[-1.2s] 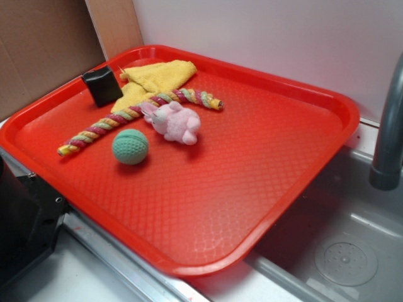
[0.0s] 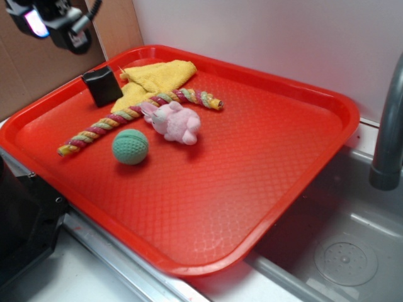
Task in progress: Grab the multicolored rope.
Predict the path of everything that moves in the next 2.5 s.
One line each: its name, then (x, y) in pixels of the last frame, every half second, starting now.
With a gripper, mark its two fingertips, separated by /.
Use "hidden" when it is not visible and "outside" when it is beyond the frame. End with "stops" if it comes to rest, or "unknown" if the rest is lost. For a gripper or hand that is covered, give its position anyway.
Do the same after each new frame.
multicolored rope: (137, 111) (137, 111) (137, 112) (137, 112) (127, 111) (120, 69)
robot's right gripper: (53, 44)/(85, 54) (94, 89)/(124, 103) (111, 119)/(140, 135) (122, 126)/(139, 135) (114, 120)/(127, 126) (99, 55)/(114, 60)

